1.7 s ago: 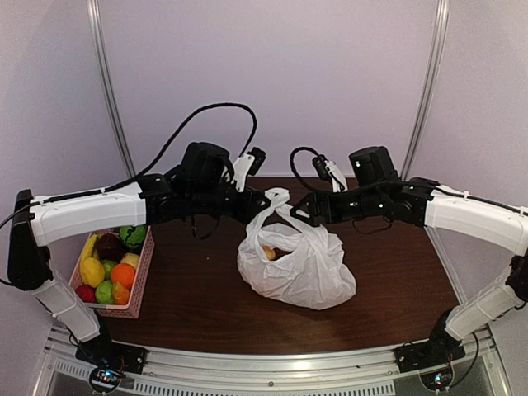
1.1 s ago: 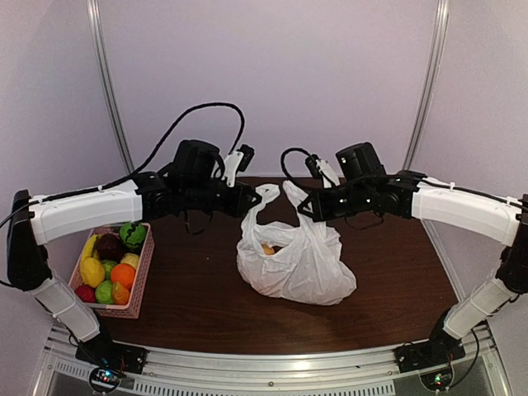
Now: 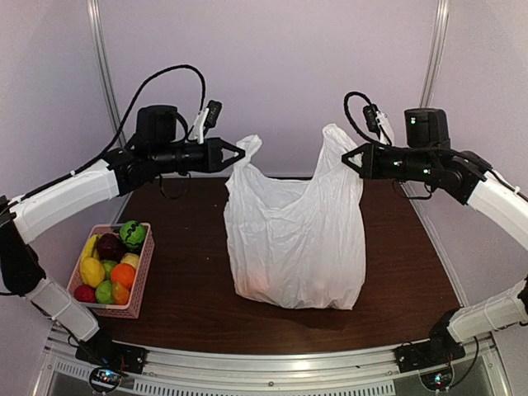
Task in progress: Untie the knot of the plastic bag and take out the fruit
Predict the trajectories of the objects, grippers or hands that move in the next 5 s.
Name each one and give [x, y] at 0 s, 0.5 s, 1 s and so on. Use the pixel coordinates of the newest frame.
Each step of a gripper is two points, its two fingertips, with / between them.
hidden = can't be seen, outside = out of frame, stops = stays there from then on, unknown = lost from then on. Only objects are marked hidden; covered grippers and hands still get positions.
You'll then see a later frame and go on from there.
white plastic bag: [297, 231] [312, 188] [324, 211] [332, 249] [332, 249] [331, 250] [328, 250] [327, 252] [324, 257] [321, 260] [320, 262]
robot's left gripper: [243, 154]/[243, 154] [255, 129]/[255, 129] [221, 188]/[239, 189] [247, 205]/[267, 214] [250, 225]/[273, 238] [252, 227]/[268, 236] [258, 228]/[265, 232] [262, 213]/[262, 213] [251, 198]/[251, 198] stops
robot's right gripper: [344, 158]/[344, 158] [344, 127]/[344, 127] [311, 253]/[314, 251] [306, 229]/[323, 217] [299, 240]/[319, 224] [274, 277]/[293, 251] [270, 306]/[286, 274] [282, 290]/[282, 290] [296, 338]/[298, 334] [288, 268]/[310, 242] [287, 258]/[320, 238]

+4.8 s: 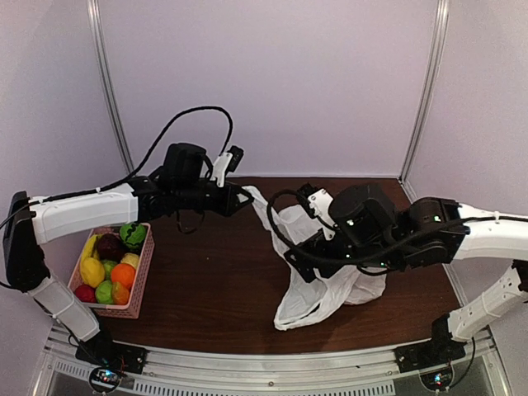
white plastic bag: [320, 262] [320, 262] [322, 259] [319, 254] [318, 253] [321, 253] [323, 253] [324, 250] [325, 233] [320, 220] [314, 227]
yellow fruit: hidden hidden hidden [317, 228] [317, 227] [314, 227] [312, 228] [312, 228] hidden hidden [307, 211]
robot's left gripper: [253, 199]/[253, 199] [252, 199]/[252, 199] [243, 196]/[258, 200] [233, 231]/[253, 231] [253, 257]/[273, 251] [250, 251]/[272, 244] [271, 265]/[294, 259] [285, 269]/[290, 268] [259, 238]/[259, 238] [243, 223]/[243, 223] [230, 233]/[246, 235]
robot's right gripper: [286, 255]/[319, 233] [292, 260]/[318, 246] [313, 234]/[313, 234] [314, 220]/[314, 220] [317, 215]/[317, 215] [321, 208]/[321, 208] [321, 203]/[321, 203] [324, 204]/[324, 204] [363, 181]/[363, 181] [396, 145]/[396, 145] [357, 166]/[366, 166]

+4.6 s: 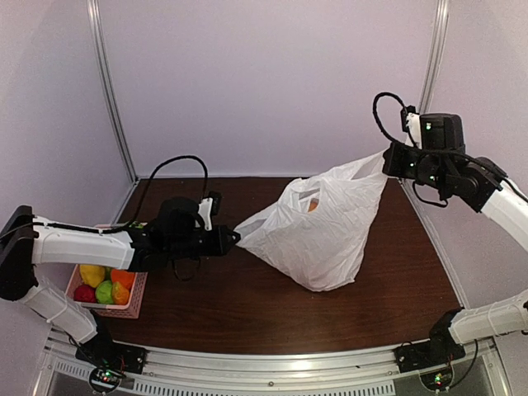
white plastic bag: [318, 224] [313, 228] [312, 229] [311, 230] [310, 234] [307, 237] stops
yellow fruit: [310, 209] [305, 212] [305, 212] [304, 212] [301, 215] [299, 218] [299, 218] stops
robot's left gripper: [238, 236]/[238, 236] [231, 214]/[251, 218] [248, 191]/[270, 196] [247, 200]/[270, 205] [252, 199]/[275, 203] [270, 205]/[290, 215] [279, 207]/[285, 212] [282, 174]/[282, 174] [283, 175]/[283, 175] [252, 160]/[276, 168] [229, 217]/[253, 219]
robot's right gripper: [385, 153]/[385, 153] [352, 166]/[371, 165] [345, 173]/[369, 162] [295, 194]/[315, 178] [292, 203]/[292, 203] [320, 260]/[320, 260] [320, 258]/[320, 258] [328, 299]/[328, 299] [331, 314]/[331, 314] [322, 256]/[336, 241] [291, 242]/[314, 229]

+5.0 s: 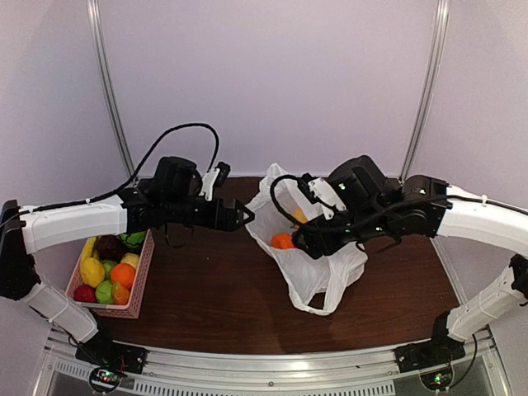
orange: [284, 246] [284, 245] [284, 245] hidden hidden hidden [279, 213] [279, 212] [277, 215] [274, 220] [271, 221]
robot's left gripper: [230, 214]/[254, 216] [237, 224]/[259, 219] [254, 233]/[257, 232] [254, 236]/[254, 236] [253, 238]/[253, 238] [253, 238]/[253, 238] [226, 208]/[247, 208] [242, 203]/[259, 239] [252, 202]/[272, 244] [260, 202]/[280, 246] [265, 205]/[282, 244]
robot's right gripper: [294, 242]/[316, 229] [274, 222]/[296, 214] [279, 231]/[300, 224] [273, 248]/[296, 241] [274, 248]/[292, 242] [271, 221]/[288, 216] [267, 216]/[279, 210] [265, 212]/[273, 209] [265, 219]/[268, 217] [259, 226]/[262, 225] [258, 227]/[261, 226]

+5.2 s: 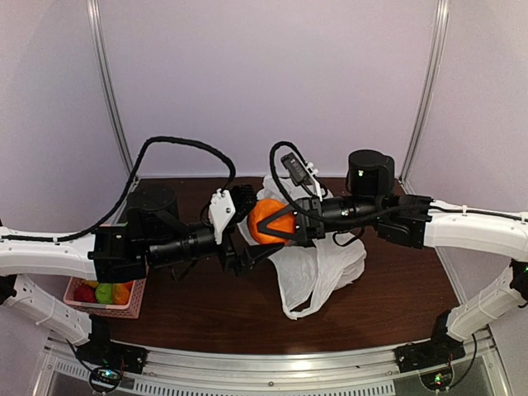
orange: [271, 222] [271, 222] [238, 206] [162, 211] [128, 234] hidden [98, 259] [99, 267] [93, 277] [88, 287] [85, 292]
robot's left gripper: [265, 205]/[282, 244] [265, 206]/[282, 244] [235, 197]/[256, 223] [155, 207]/[178, 210] [116, 238]/[137, 229] [92, 256]/[115, 242] [85, 263]/[110, 248] [83, 265]/[111, 249] [78, 261]/[107, 244] [82, 233]/[114, 223] [133, 201]/[161, 203]
robot's right gripper: [258, 227]/[261, 226] [261, 218]/[269, 216] [303, 190]/[314, 191] [322, 186]/[336, 189] [326, 190]/[343, 193] [336, 188]/[353, 190] [338, 191]/[353, 193] [339, 194]/[353, 194] [338, 194]/[352, 195] [338, 195]/[352, 195] [342, 206]/[354, 199]

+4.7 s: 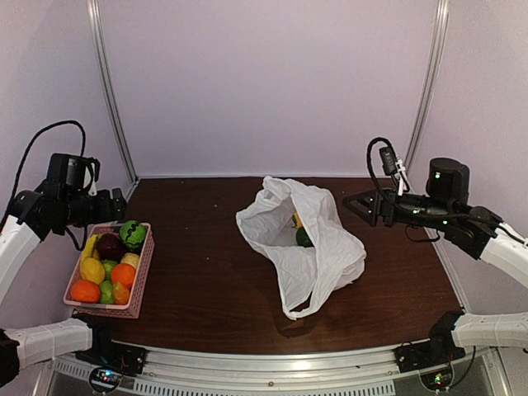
white plastic bag: [304, 242] [304, 242] [304, 242] [312, 250] [318, 258] [319, 259] [321, 263] [324, 267] [320, 269] stops
robot's left gripper: [96, 210]/[127, 205] [172, 198]/[198, 204] [209, 211]/[232, 216] [260, 229]/[288, 239] [287, 240]/[314, 251] [286, 257]/[311, 270] [291, 271]/[316, 285] [294, 255]/[320, 268] [288, 252]/[308, 260] [288, 264]/[303, 272] [299, 282]/[312, 295]
robot's right gripper: [343, 201]/[357, 198] [318, 211]/[337, 202] [299, 224]/[331, 214] [335, 242]/[360, 236] [338, 271]/[363, 266] [331, 245]/[362, 244] [322, 238]/[352, 237] [332, 264]/[356, 263] [333, 268]/[348, 269] [326, 253]/[353, 255] [330, 251]/[350, 253]

